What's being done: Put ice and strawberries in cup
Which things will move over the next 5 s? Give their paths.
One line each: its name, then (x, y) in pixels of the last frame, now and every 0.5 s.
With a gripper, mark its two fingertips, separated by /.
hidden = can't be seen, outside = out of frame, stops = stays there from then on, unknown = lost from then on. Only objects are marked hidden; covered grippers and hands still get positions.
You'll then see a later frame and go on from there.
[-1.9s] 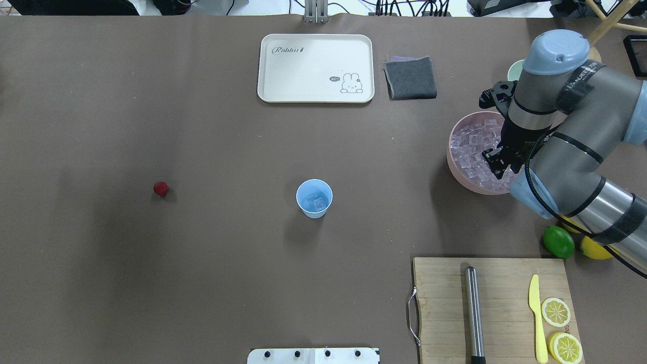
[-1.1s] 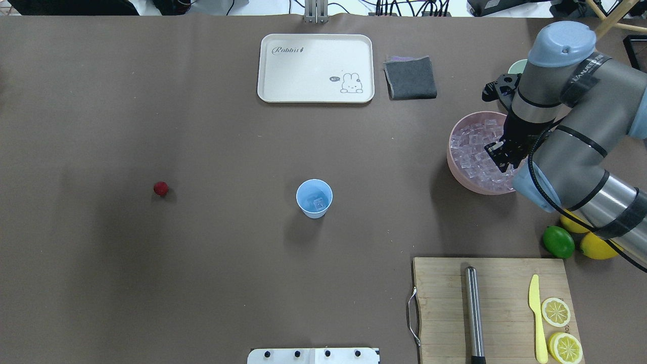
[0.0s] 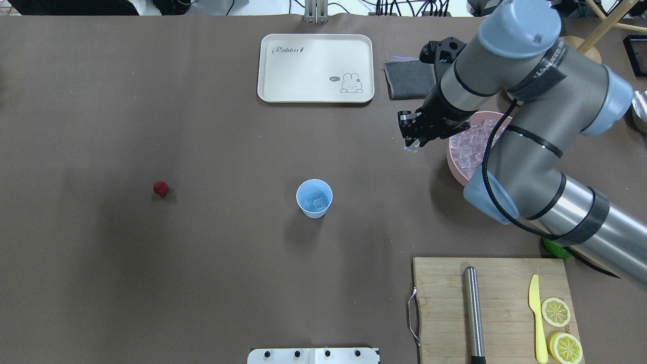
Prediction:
clear ice cube: (412, 147) (360, 171) (337, 180) (327, 190) (319, 200) stops
robot's left gripper: outside outside outside outside outside outside outside (36, 77)/(68, 88) (83, 97)/(115, 108) (106, 122)/(141, 134) (133, 153)/(167, 163)
robot's right gripper: (406, 143)/(417, 144) (352, 166)/(363, 168) (324, 181)/(335, 183) (319, 190)/(329, 191) (316, 194)/(327, 195) (304, 188)/(340, 193) (335, 151)/(375, 160) (395, 119)/(434, 127) (442, 101)/(480, 107) (449, 100)/(487, 106) (451, 101)/(489, 107)

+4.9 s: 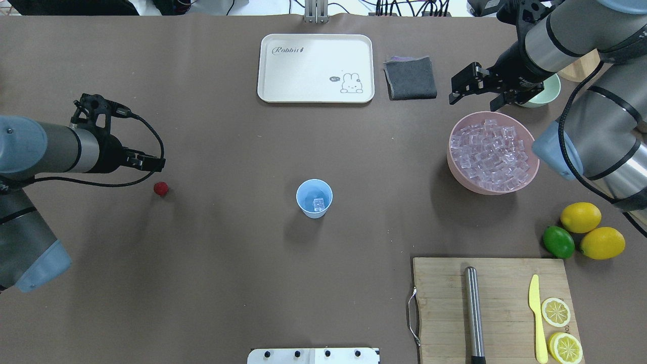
red strawberry: (161, 188) (161, 188) hidden (161, 188) (161, 188) (159, 175) (182, 156) (210, 147) (289, 183) (314, 193) (314, 197)
robot's left gripper: (131, 149)/(165, 160) (140, 165)/(173, 176) (145, 174)/(176, 185) (149, 181)/(178, 192) (161, 186)/(172, 190) (156, 174)/(167, 177) (178, 152)/(190, 155) (229, 149)/(242, 150) (296, 188)/(310, 188) (308, 192)/(321, 192) (308, 193)/(321, 193)

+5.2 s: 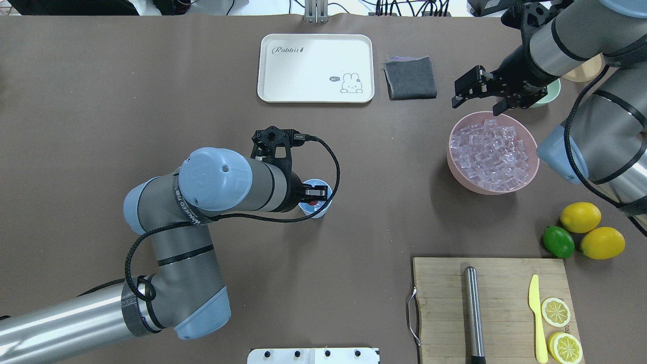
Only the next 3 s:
robot's left gripper: (308, 194)/(322, 194) (299, 188)/(338, 188) (245, 122)/(282, 128) (124, 73)/(159, 88) (21, 67)/(61, 81) outside outside
robot's right gripper: (454, 105)/(492, 111) (454, 105)/(492, 112) (454, 104)/(491, 111) (470, 109)/(507, 112) (574, 115)/(609, 108) outside outside

